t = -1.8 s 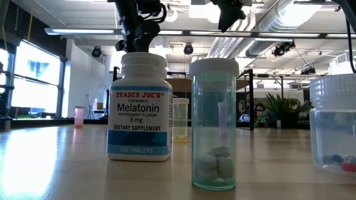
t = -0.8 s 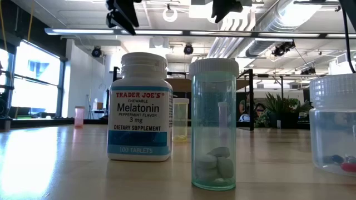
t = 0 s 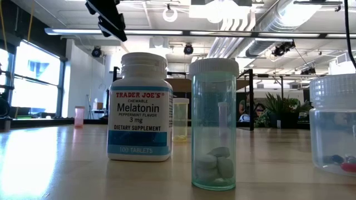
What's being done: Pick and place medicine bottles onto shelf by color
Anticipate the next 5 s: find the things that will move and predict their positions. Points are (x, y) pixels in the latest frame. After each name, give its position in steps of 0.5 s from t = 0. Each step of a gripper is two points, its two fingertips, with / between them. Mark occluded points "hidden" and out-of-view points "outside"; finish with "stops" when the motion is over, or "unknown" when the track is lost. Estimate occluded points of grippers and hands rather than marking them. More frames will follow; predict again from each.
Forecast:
clear pill jar with white lid: (343, 126) (343, 126) (343, 126) (343, 126) (343, 125) (347, 124) (321, 89) (285, 46) (220, 41) (205, 46) (211, 53)
robot's left gripper: (126, 40)/(123, 30) (124, 38)/(120, 27) (124, 37)/(120, 27) (124, 37)/(120, 27) (124, 38)/(120, 27) (124, 38)/(120, 27) (124, 38)/(120, 27) (124, 38)/(120, 27) (125, 39)/(121, 29) (128, 46)/(127, 38) (129, 51)/(130, 43)
robot's right gripper: outside outside outside (325, 14)/(346, 55) (317, 60)/(345, 86) (330, 104)/(355, 117) (345, 97)/outside (274, 37)/(286, 47) (216, 35)/(224, 42) (202, 39)/(208, 44) (201, 40)/(205, 43)

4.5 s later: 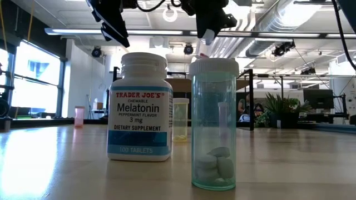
clear pill jar with white lid: (205, 46) (211, 53) (217, 60) hidden hidden hidden hidden hidden hidden hidden hidden
robot's left gripper: (128, 46)/(127, 38) (129, 51)/(130, 43) (130, 51)/(131, 45) (130, 52)/(131, 46) (129, 53)/(132, 46) (129, 53)/(131, 46) (129, 53)/(131, 46) (129, 53)/(131, 46) (129, 50)/(130, 42) (124, 35)/(120, 23) (116, 12)/outside
robot's right gripper: (202, 39)/(208, 44) (201, 40)/(205, 43) (216, 52)/(220, 54) (217, 67)/(221, 68) (215, 74)/(219, 75) (216, 74)/(219, 75) (216, 74)/(221, 76) (216, 70)/(222, 72) (218, 52)/(225, 55) (216, 29)/(223, 33) (210, 5)/(218, 13)

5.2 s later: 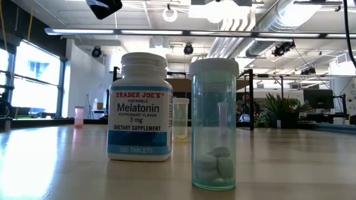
white melatonin bottle: (141, 108) (141, 108) (141, 108) (141, 108) (117, 121) (93, 134) (69, 147) (69, 147) (70, 147) (70, 146) (60, 146)
robot's left gripper: (113, 5)/outside outside outside outside (160, 62)/(129, 28) (167, 76)/(141, 53) (142, 90)/(117, 59) (111, 100)/(138, 58) (107, 125)/(143, 94) (105, 130)/(142, 101) (103, 152)/(144, 126)
robot's right gripper: outside/(218, 2) outside outside outside outside outside outside outside stops

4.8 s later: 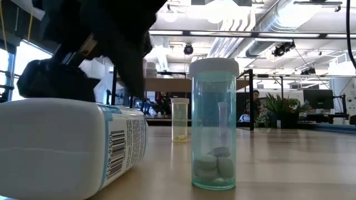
white melatonin bottle: (69, 146) (46, 146) (34, 147) stops
robot's left gripper: (108, 134)/(148, 103) (98, 159)/(138, 133) (88, 140)/(113, 122) (121, 63)/(133, 31) outside outside outside stops
robot's right gripper: outside outside outside outside outside outside/(223, 5) (181, 31)/(197, 43) (176, 82)/(193, 85) (169, 94)/(186, 96) (173, 102)/(190, 102) (175, 107)/(192, 107)

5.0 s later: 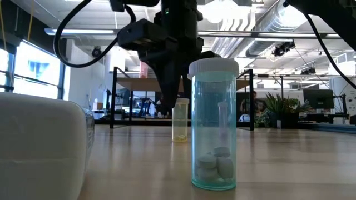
yellow pill vial: (180, 120) (184, 119) (187, 105) (189, 69) (195, 41) (207, 49) hidden hidden hidden hidden hidden
robot's left gripper: outside outside outside outside outside (124, 8)/outside (127, 18)/(135, 6) stops
robot's right gripper: (175, 107)/(192, 107) (181, 108)/(189, 108) (187, 89)/(195, 91) (184, 49)/(191, 53) (195, 34)/(200, 36) (208, 45)/(210, 46) (210, 56)/(212, 57) (209, 65)/(211, 67) (211, 69)/(213, 70) stops

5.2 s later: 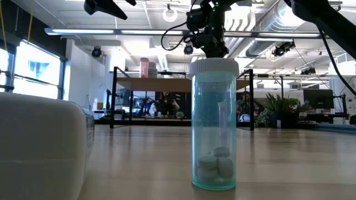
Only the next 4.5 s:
robot's left gripper: (127, 19)/(136, 6) (127, 19)/(136, 6) (127, 19)/(136, 6) (127, 19)/(136, 6) (127, 19)/(135, 6) (126, 20)/(133, 7) (125, 21)/(131, 6) (111, 34)/(116, 18) (76, 38)/(77, 17) (20, 26)/outside
robot's right gripper: (211, 70)/(214, 72) (211, 71)/(214, 72) (211, 71)/(214, 72) (210, 69)/(213, 70) (210, 63)/(213, 65) (215, 36)/(218, 39) (233, 29)/(236, 33) (251, 29)/(254, 35) (258, 37)/(263, 43) (252, 30)/(257, 37)

